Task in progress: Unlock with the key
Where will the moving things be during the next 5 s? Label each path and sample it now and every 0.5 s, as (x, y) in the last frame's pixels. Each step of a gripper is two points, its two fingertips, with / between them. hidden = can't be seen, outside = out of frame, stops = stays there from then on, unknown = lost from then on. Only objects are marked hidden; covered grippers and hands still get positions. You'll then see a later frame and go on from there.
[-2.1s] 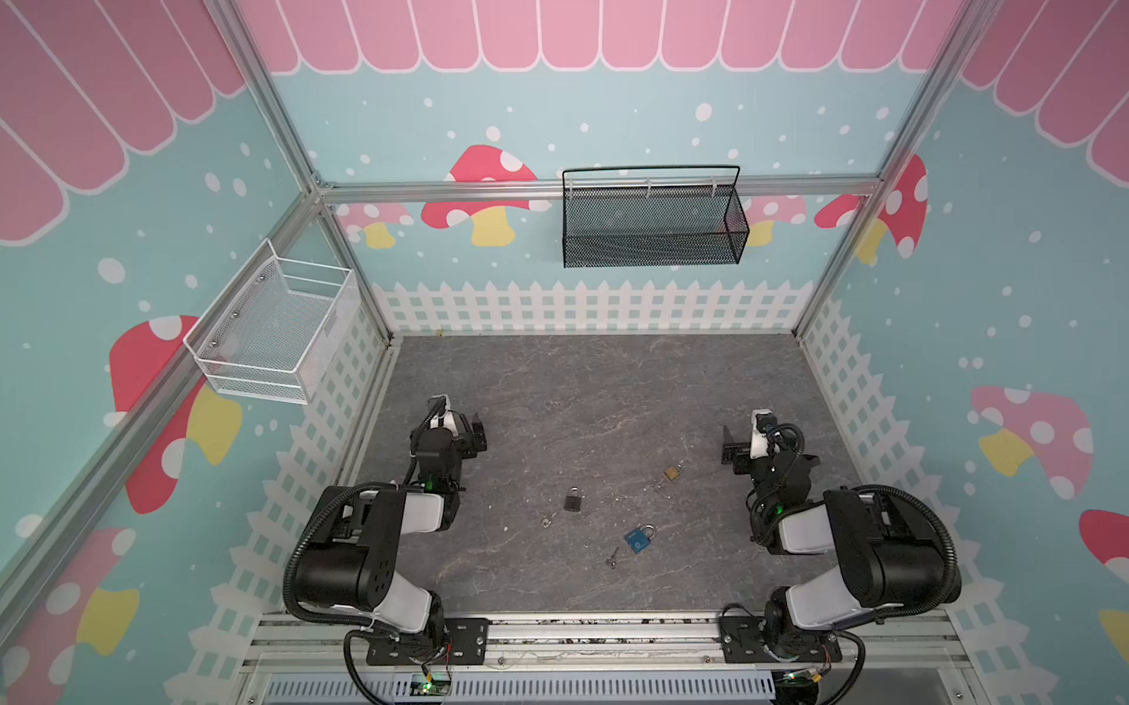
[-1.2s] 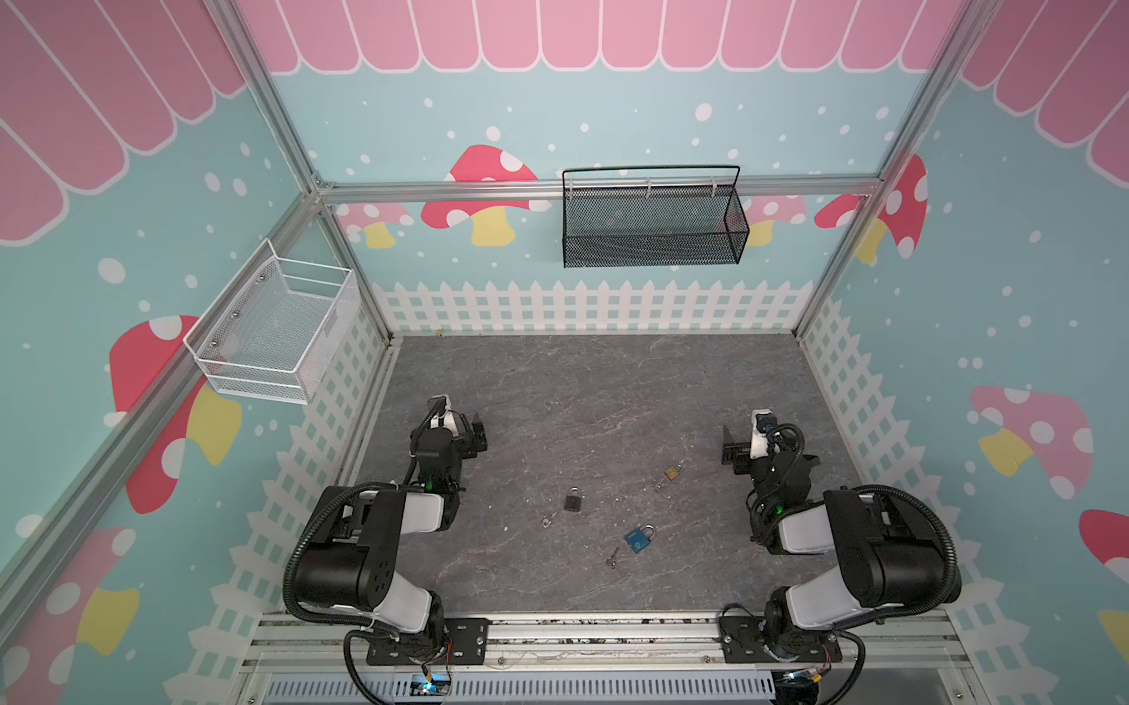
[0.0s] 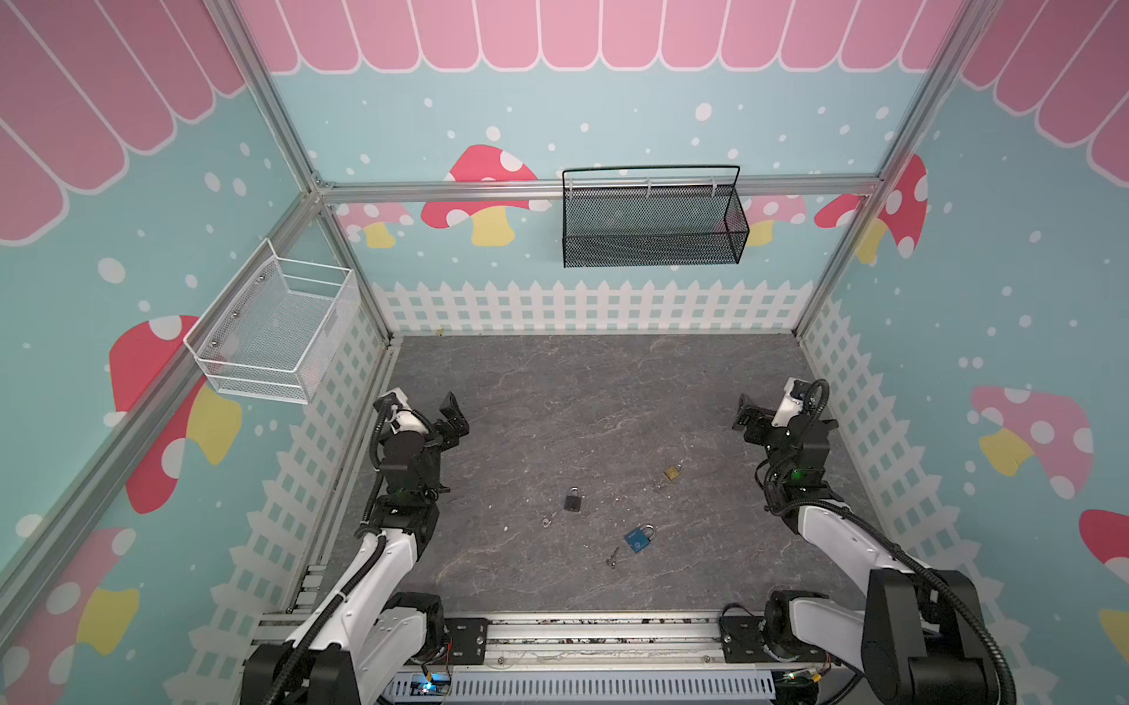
robot's left gripper: (408, 414)/(450, 396) (423, 438)/(455, 413) (499, 456)/(533, 442) (563, 466)/(602, 462) (571, 467)/(611, 462) (565, 467)/(606, 461) (563, 469)/(604, 463) (563, 468)/(604, 463) (563, 469)/(604, 462) (559, 459)/(596, 444) (560, 454)/(587, 434)
robot's right gripper: (743, 396)/(786, 408) (726, 415)/(760, 431) (693, 444)/(727, 454) (668, 475)/(701, 475) (656, 483)/(681, 480) (650, 484)/(667, 479) (649, 487)/(660, 484) (650, 488)/(657, 485) (654, 485)/(655, 484) (644, 470)/(645, 469) (626, 445)/(628, 445)

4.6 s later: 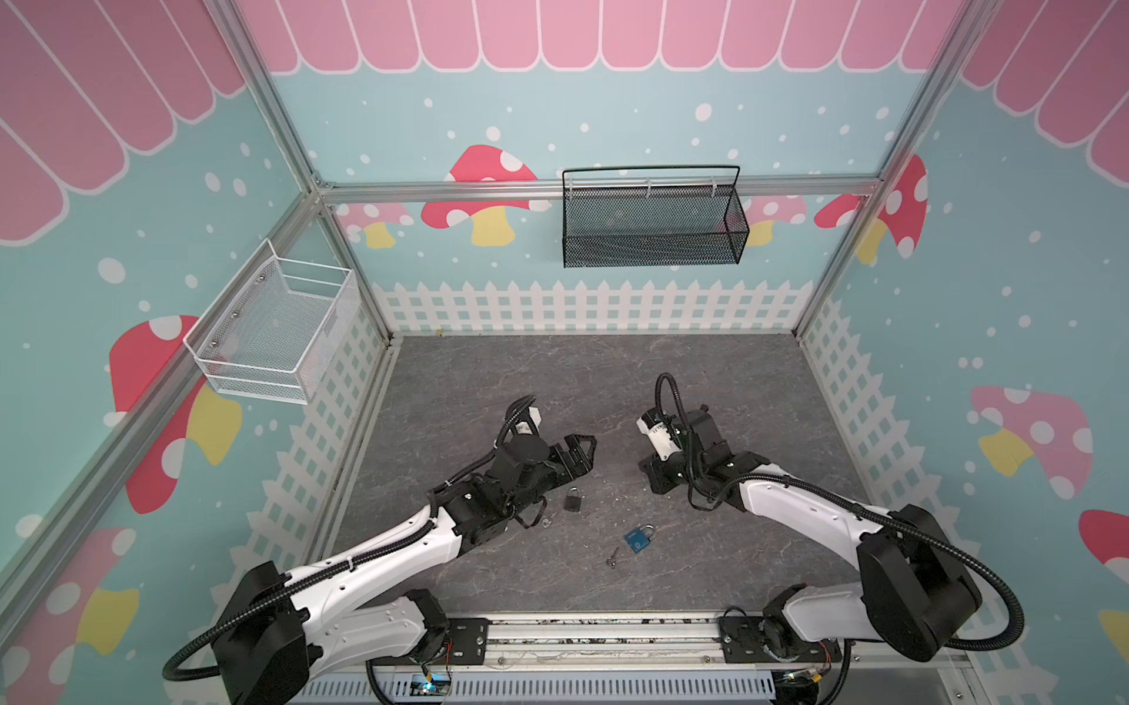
robot's left gripper: (559, 457)/(593, 441) (558, 453)/(584, 436) (568, 439)/(591, 446) (614, 438)/(629, 455) (628, 436)/(634, 443) (631, 433)/(631, 434) (632, 436)/(632, 436) (631, 439)/(631, 439) (617, 444)/(617, 444) (622, 453)/(622, 453) (624, 452)/(624, 452)
robot's right gripper: (640, 466)/(641, 465) (623, 441)/(624, 440) (620, 422)/(621, 422) (619, 422)/(620, 422) (618, 423)/(619, 423) (621, 421)/(622, 421) (622, 420)/(623, 419) (622, 420)/(627, 418) (615, 434)/(622, 421) (610, 446)/(614, 436) (610, 443)/(612, 437)

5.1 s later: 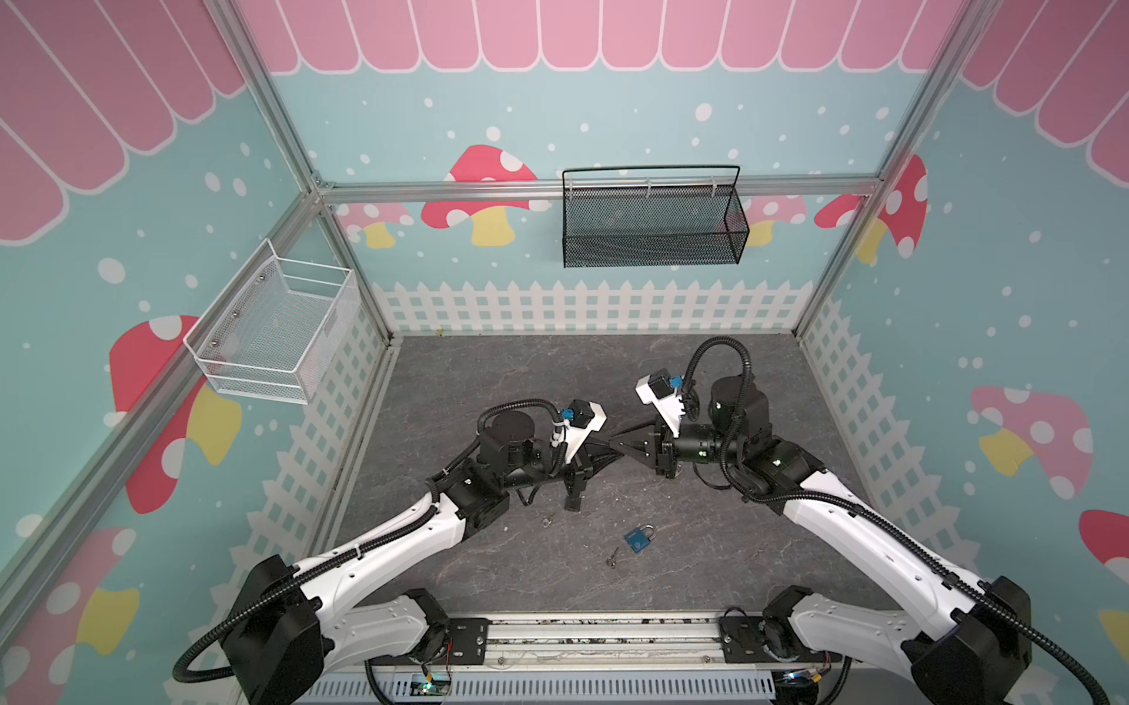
small silver key: (623, 446) (623, 439) (623, 426) (623, 418) (624, 412) (627, 406) (629, 405) (619, 406) (610, 414) (619, 432) (625, 435)
robot's left gripper: (624, 453)/(624, 453) (625, 450)/(625, 450) (614, 438)/(623, 455) (604, 425)/(617, 429) (616, 409)/(620, 407) (623, 406)/(624, 406) (626, 406)/(626, 406) (622, 404)/(622, 404) (604, 412)/(604, 412) (613, 432)/(613, 432) (620, 431)/(620, 431)
robot's right gripper: (610, 443)/(612, 438) (613, 438)/(613, 436) (618, 422)/(619, 421) (628, 404)/(629, 404) (626, 398)/(626, 398) (628, 396)/(629, 396) (632, 395)/(632, 395) (627, 401)/(635, 399) (639, 418)/(647, 410) (629, 442)/(630, 434) (624, 443)/(624, 437)

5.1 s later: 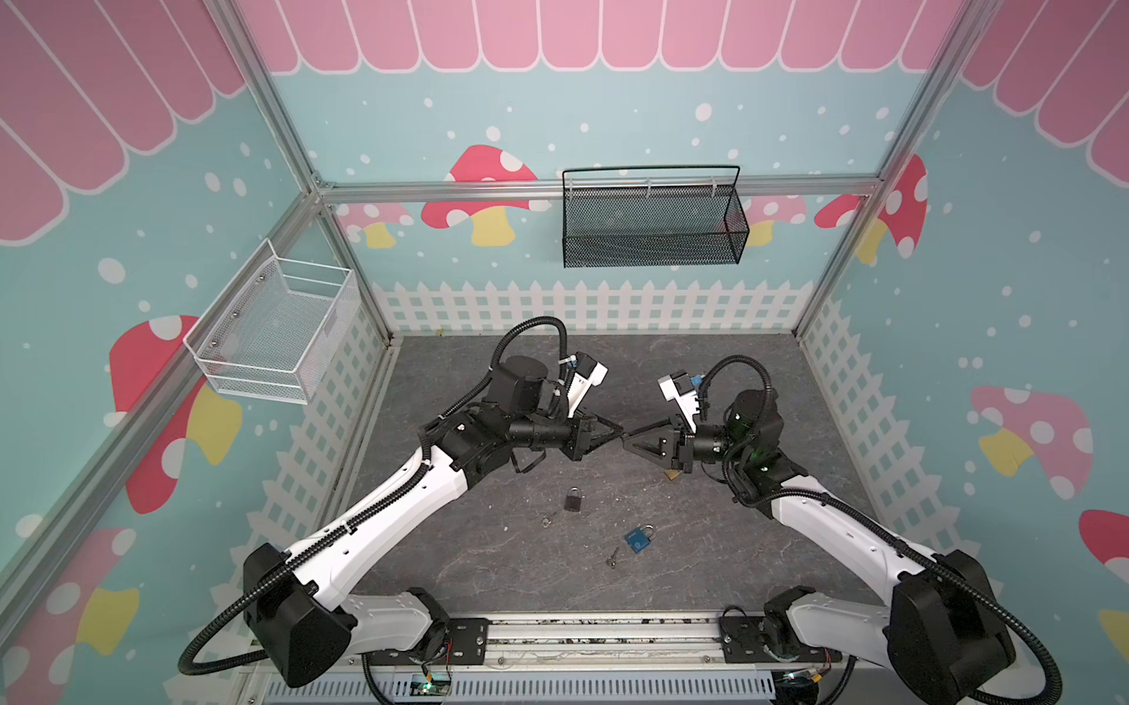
small silver key: (626, 435) (625, 435) (624, 437) (624, 437) (624, 437) (625, 437) (637, 433) (673, 433) (711, 448) (725, 451) (725, 451)
robot's left gripper: (620, 431)/(620, 431) (621, 431)/(621, 431) (620, 433)/(620, 433) (620, 432)/(620, 432) (620, 433)/(620, 433) (620, 434)/(620, 434) (612, 417)/(622, 424) (620, 428)/(640, 438) (653, 462)/(675, 475) (666, 462)/(685, 476) (668, 467)/(683, 478)
robot's right gripper: (624, 443)/(623, 437) (622, 444)/(622, 441) (622, 445)/(622, 442) (622, 447)/(622, 444) (622, 445)/(622, 442) (622, 446)/(622, 445) (632, 437)/(632, 436) (673, 443)/(674, 443) (713, 456)/(713, 456) (725, 455)/(725, 456) (725, 456)/(726, 456)

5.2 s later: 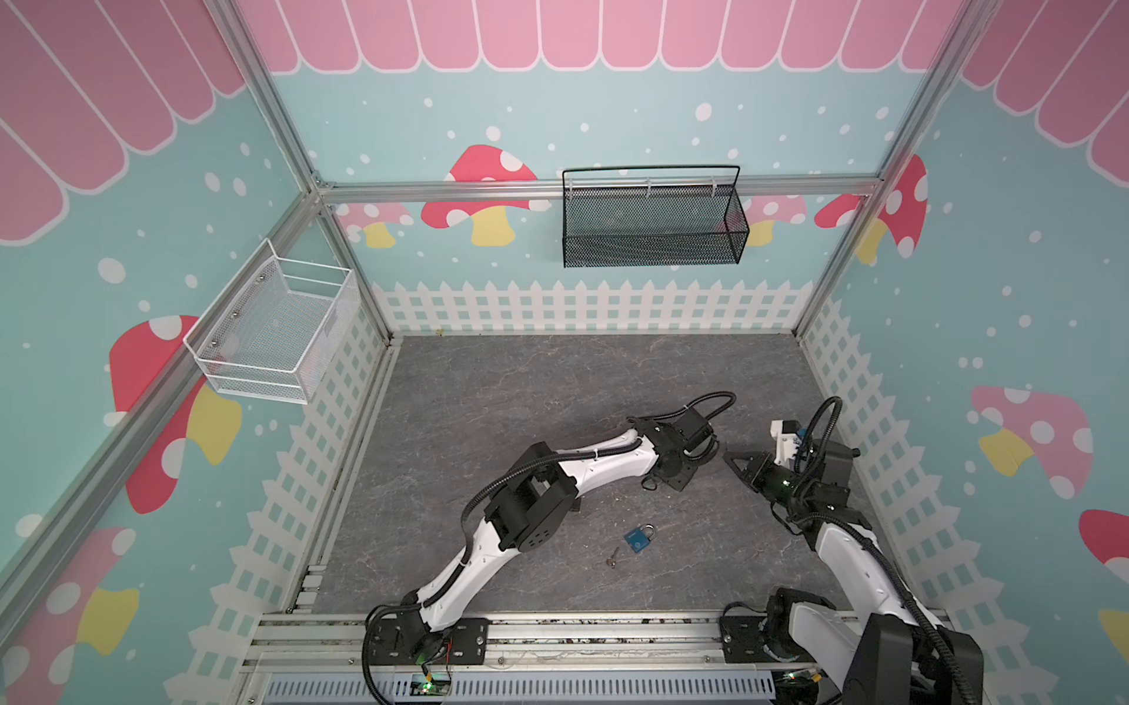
small silver key: (725, 451) (725, 451) (725, 451) (725, 451) (725, 451) (725, 451) (722, 449) (694, 454) (654, 478) (641, 479) (639, 475)
robot's left gripper: (669, 468)/(682, 476) (669, 471)/(681, 479) (670, 468)/(681, 475) (670, 470)/(681, 477) (670, 470)/(680, 477) (671, 472)/(677, 476) (666, 474)/(673, 477) (643, 454)/(650, 452) (632, 456)/(639, 453) stops
robot's right gripper: (725, 456)/(726, 456) (727, 454)/(727, 454) (727, 453)/(727, 454) (726, 453)/(727, 454) (727, 453)/(727, 453) (727, 452)/(727, 453) (729, 448)/(729, 448) (691, 459)/(692, 460) (650, 490)/(651, 490) (641, 483)/(642, 483) (637, 480)/(638, 481)

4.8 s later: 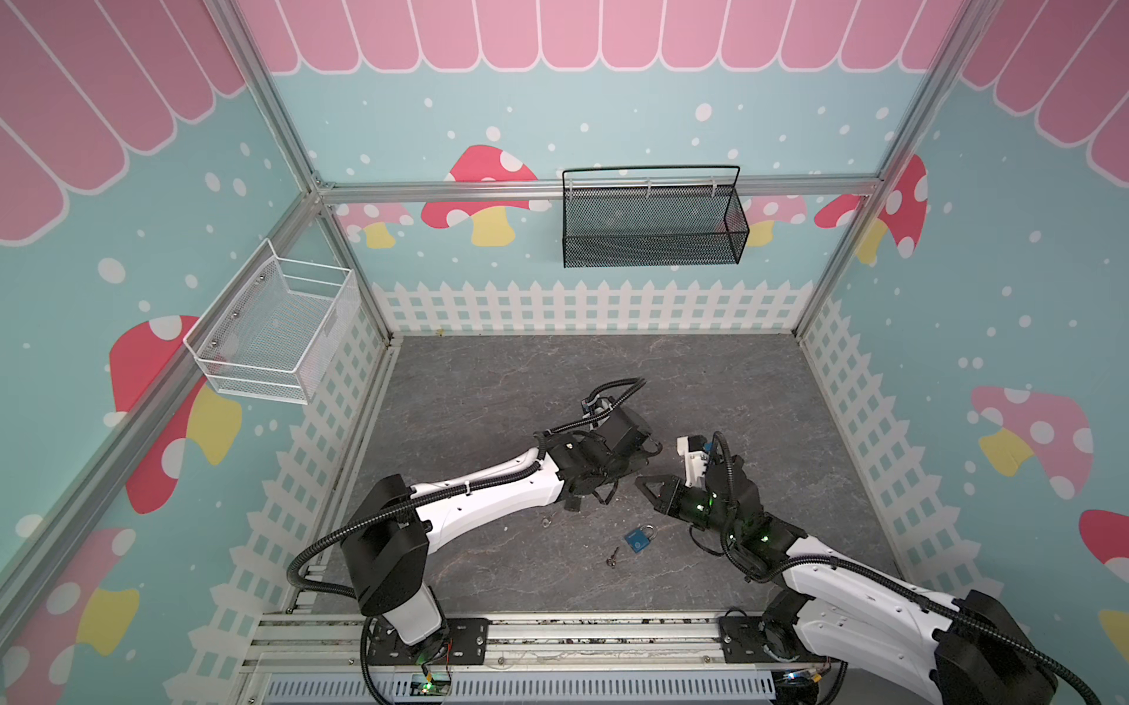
robot's left gripper: (629, 453)/(636, 450) (630, 454)/(636, 451) (629, 454)/(636, 451) (631, 449)/(639, 446) (634, 447)/(642, 445) (638, 441)/(646, 439) (634, 443)/(642, 441) (630, 449)/(637, 447) (618, 449)/(625, 447) (610, 446)/(616, 443) (608, 442)/(614, 439)
robot's right gripper: (637, 481)/(638, 481) (638, 477)/(638, 478) (636, 475)/(636, 475) (637, 467)/(638, 468) (639, 463)/(640, 463) (643, 453)/(644, 454) (640, 453)/(641, 453) (634, 459)/(635, 459) (622, 462)/(623, 462) (614, 459)/(614, 460) (614, 456)/(615, 456)

